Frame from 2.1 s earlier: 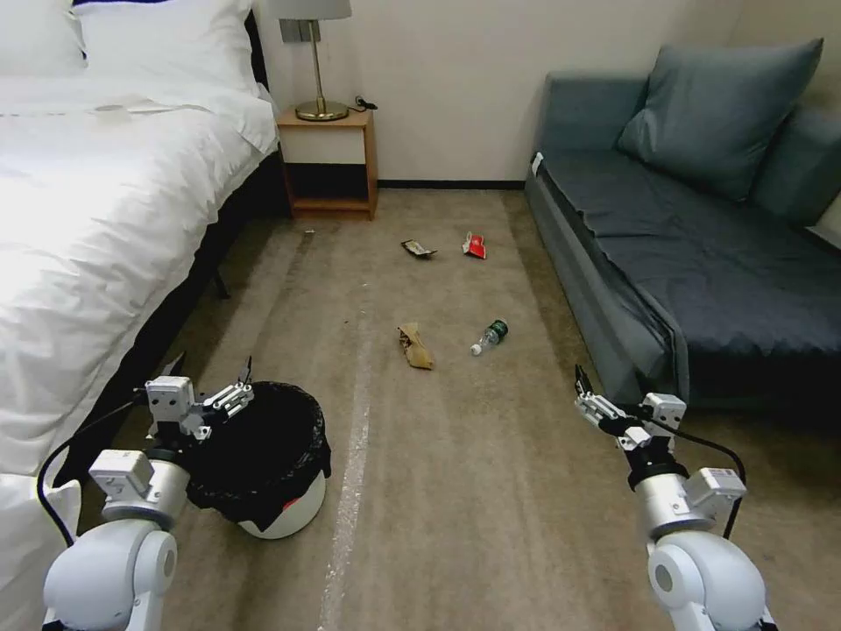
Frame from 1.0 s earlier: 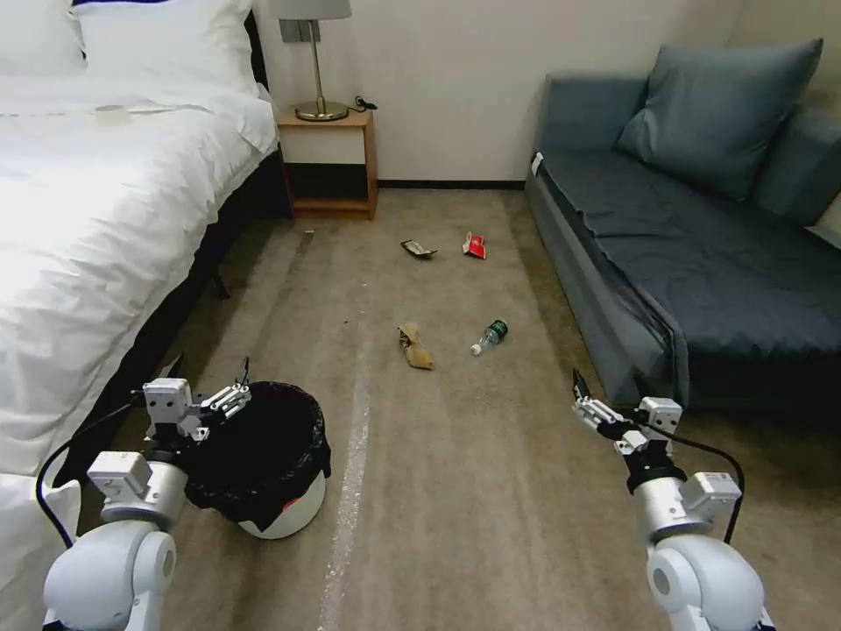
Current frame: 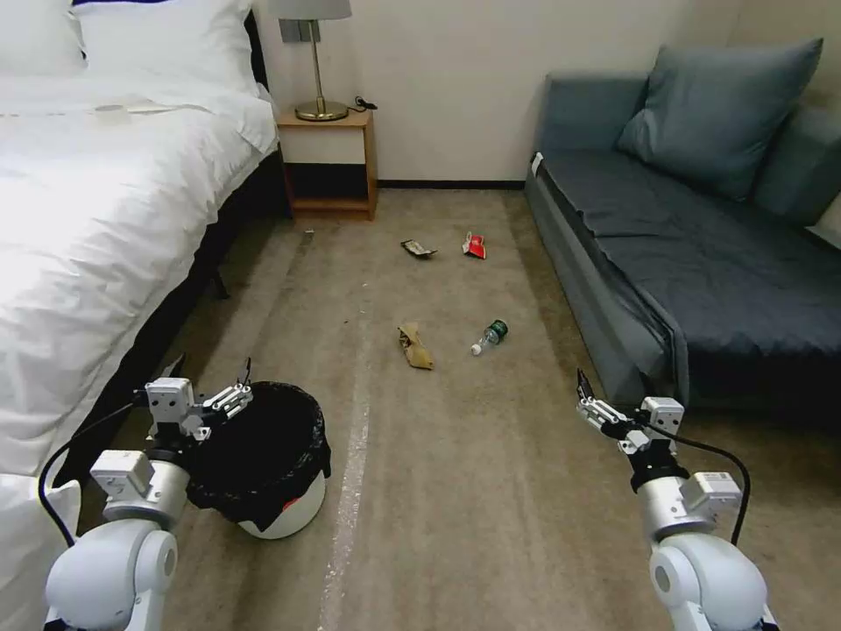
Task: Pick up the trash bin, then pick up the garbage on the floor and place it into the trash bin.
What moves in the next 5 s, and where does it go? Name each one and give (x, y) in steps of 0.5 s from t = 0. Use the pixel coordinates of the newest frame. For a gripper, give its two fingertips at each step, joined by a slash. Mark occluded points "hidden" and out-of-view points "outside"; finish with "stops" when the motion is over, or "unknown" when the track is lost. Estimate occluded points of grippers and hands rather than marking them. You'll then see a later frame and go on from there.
white trash bin with black liner: (258, 459) (258, 459) (258, 459) (258, 459) (258, 459) (259, 456) (262, 453) (259, 446) (244, 425) (245, 404) (245, 404)
robot's left gripper: (179, 363)/(246, 364) (182, 362)/(249, 363) (168, 380)/(236, 373) (139, 421)/(204, 397) (139, 435)/(200, 408) (164, 448)/(198, 428) (197, 446)/(201, 444) (205, 449)/(208, 447) (204, 455)/(206, 453) (170, 421)/(173, 420) (171, 396)/(174, 395)
robot's right gripper: (642, 375)/(582, 370) (643, 376)/(582, 373) (644, 376)/(583, 374) (653, 377)/(591, 375) (653, 377)/(590, 376) (655, 380)/(592, 378) (655, 381)/(592, 380) (657, 381)/(595, 379) (658, 381)/(595, 379) (663, 379)/(598, 378) (675, 371)/(605, 370)

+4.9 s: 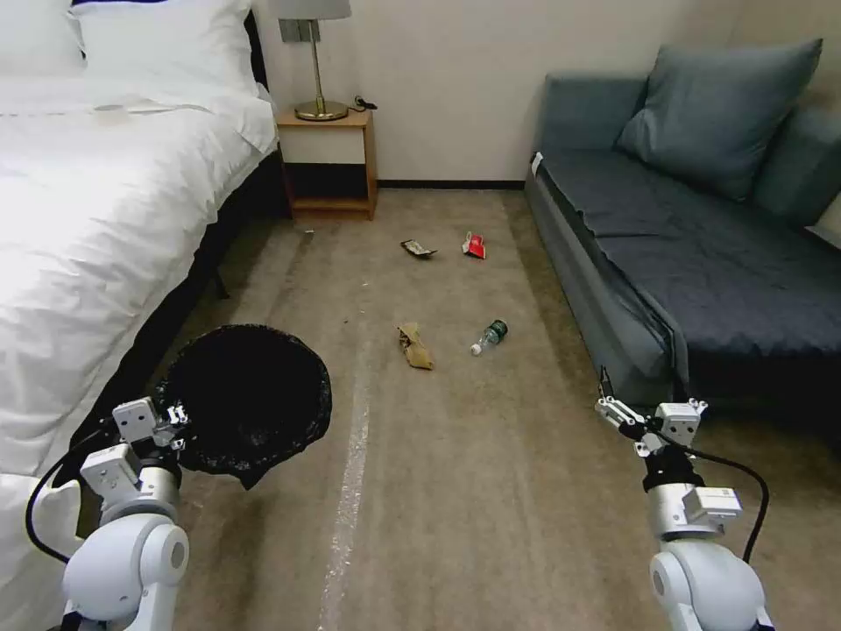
plastic bottle with green label: (490, 338) (490, 338) (490, 338) (490, 341) (492, 349) (494, 358) (495, 369) (499, 381) (502, 393) (506, 408) (510, 422)
crumpled brown paper bag: (415, 347) (415, 347) (415, 347) (414, 350) (415, 361) (415, 370) (414, 381) (417, 394) (415, 407) (417, 423) (418, 438)

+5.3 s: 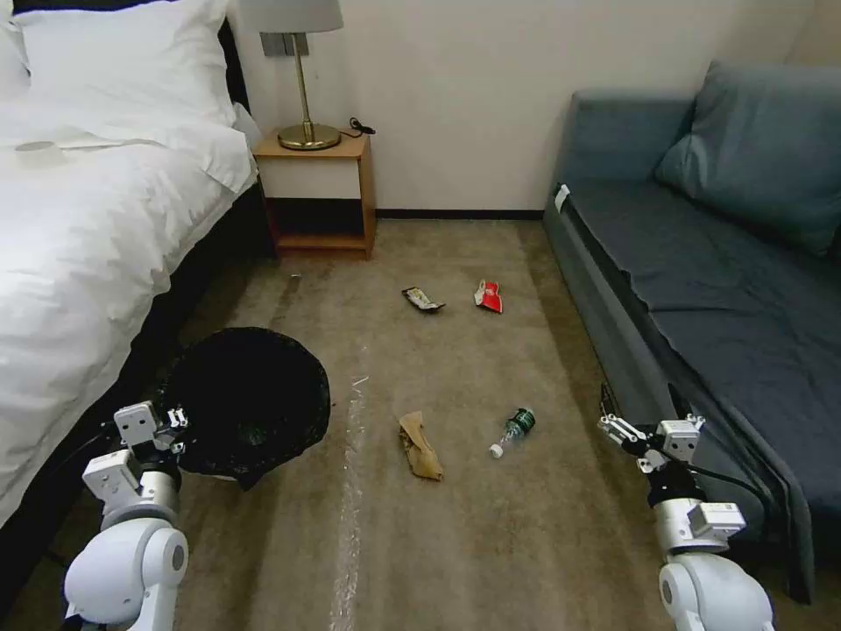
white trash bin with black liner: (244, 405) (245, 405) (249, 406) (257, 404) (264, 404) (265, 406) (263, 407) (262, 406) (260, 405) (265, 408) (271, 411)
plastic bottle with green label: (513, 431) (515, 447) (519, 458) (520, 460) (520, 460) (520, 460) (520, 460) (520, 460) (522, 461) (496, 410) (463, 346)
crumpled brown paper bag: (419, 447) (419, 464) (421, 475) stops
robot's left gripper: (171, 398)/(174, 397) (172, 398)/(176, 397) (173, 397)/(176, 396) (180, 396)/(183, 395) (192, 395)/(195, 395) (190, 398)/(193, 397) (189, 400)/(192, 399) (186, 400)/(189, 399) (184, 399)/(187, 398) (187, 402)/(190, 401) (204, 402)/(208, 401)
robot's right gripper: (670, 387)/(604, 388) (668, 389)/(603, 390) (667, 376)/(600, 379) (610, 378)/(555, 378) (565, 398)/(522, 384) (543, 437)/(501, 422) (546, 452)/(505, 436) (544, 456)/(505, 440) (533, 457)/(508, 445) (525, 444)/(516, 441) (448, 324)/(438, 324)

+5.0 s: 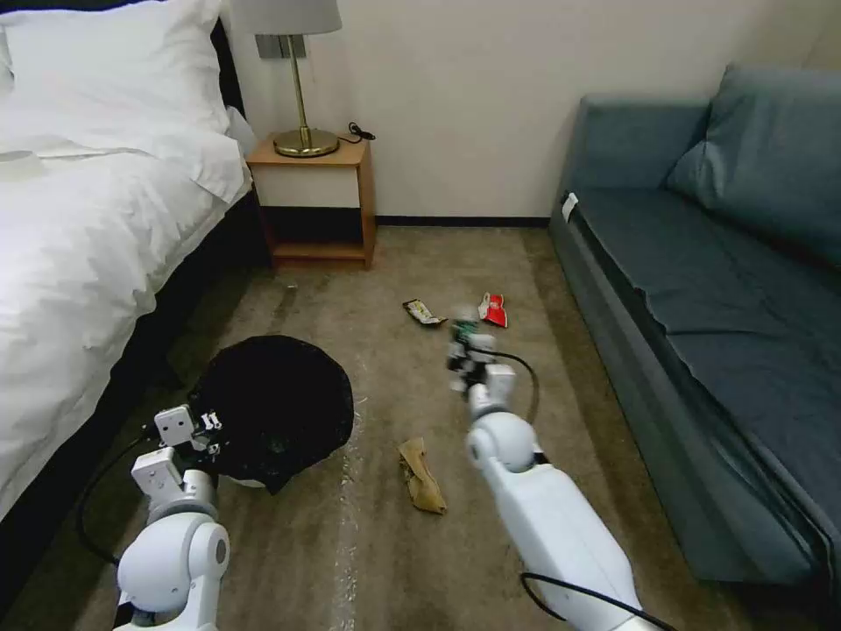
white trash bin with black liner: (271, 411) (279, 407) (287, 402) (293, 398) (276, 401) (272, 401) (270, 404) (268, 407) (267, 410) (269, 406) (273, 406)
plastic bottle with green label: (463, 346) (401, 350) (339, 354) (290, 368) (302, 417) (299, 417) (297, 420) (296, 424) (294, 429) (297, 425) (301, 426)
robot's left gripper: (204, 402)/(208, 401) (210, 398)/(213, 397) (229, 392)/(231, 391) (227, 392)/(230, 391) (207, 397)/(210, 396) (199, 396)/(202, 395) (200, 400)/(203, 399) (205, 403)/(208, 402) (197, 410)/(200, 408) (198, 406)/(201, 404) (203, 404)/(206, 402)
robot's right gripper: (448, 324)/(438, 324) (337, 290)/(323, 292) (286, 327)/(273, 331) (300, 327)/(259, 343) (375, 285)/(320, 294) (430, 359)/(384, 362) (417, 439)/(375, 452) (429, 461)/(391, 478) (444, 457)/(409, 474) (436, 464)/(415, 474) (426, 463)/(424, 464)

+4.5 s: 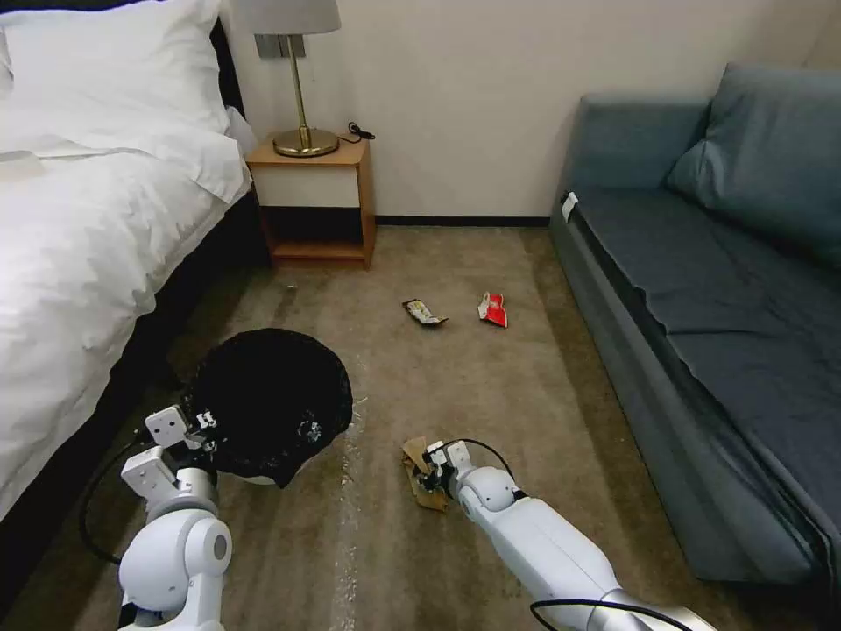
white trash bin with black liner: (269, 406) (273, 406) (278, 405) (284, 402) (289, 400) (293, 398) (298, 399) (298, 401) (298, 401) (293, 391) (298, 396)
plastic bottle with green label: (297, 425) (301, 426) (305, 425) (310, 422) (315, 420) hidden hidden hidden (328, 417) stops
crumpled brown paper bag: (424, 475) (427, 471) (441, 423) (422, 330) (351, 299) (293, 345) (291, 378) (293, 413) stops
robot's left gripper: (198, 406)/(201, 404) (203, 404)/(206, 402) (209, 402)/(212, 401) (221, 398)/(224, 397) (223, 397)/(226, 396) (231, 394)/(234, 393) (234, 395)/(237, 394) (235, 397)/(238, 396) (235, 396)/(238, 395) (228, 386)/(231, 385) (237, 383)/(240, 382)
robot's right gripper: (436, 464)/(415, 474) (426, 463)/(424, 464) (436, 440)/(436, 440) (440, 313)/(439, 313) (348, 286)/(348, 286) (295, 344)/(295, 344) (291, 371)/(291, 371) (309, 374)/(286, 382) (340, 344)/(288, 357) (486, 304)/(435, 301) (620, 351)/(565, 345)

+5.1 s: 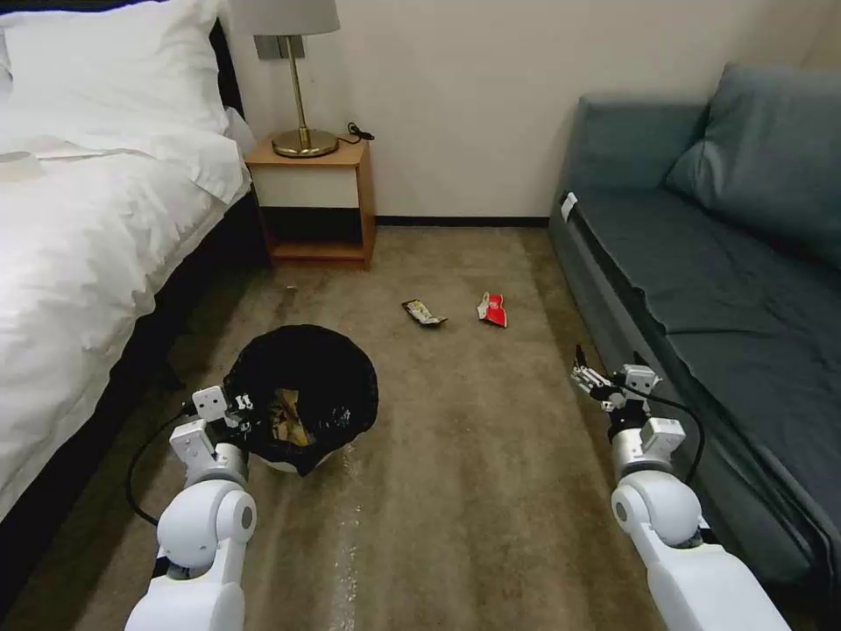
white trash bin with black liner: (300, 398) (292, 402) (285, 405) (282, 406) (280, 407) (280, 409) stops
plastic bottle with green label: (328, 415) (322, 419) (315, 423) (313, 425) (312, 426) (310, 427) stops
crumpled brown paper bag: (289, 418) (282, 422) (275, 426) (272, 427) (271, 428) (270, 429) stops
robot's left gripper: (238, 386)/(241, 386) (225, 392)/(227, 391) (219, 394)/(222, 393) (218, 396)/(221, 395) (216, 397)/(219, 396) (216, 398)/(219, 397) (213, 400)/(216, 399) (207, 402)/(210, 401) (206, 402)/(209, 401) (203, 404)/(206, 403) (210, 400)/(213, 399)
robot's right gripper: (631, 354)/(576, 348) (635, 362)/(578, 359) (625, 362)/(569, 359) (626, 365)/(570, 362) (623, 368)/(567, 365) (622, 368)/(567, 365) (624, 369)/(568, 366) (624, 368)/(569, 365) (622, 370)/(567, 367) (622, 368)/(566, 366) (619, 374)/(563, 373)

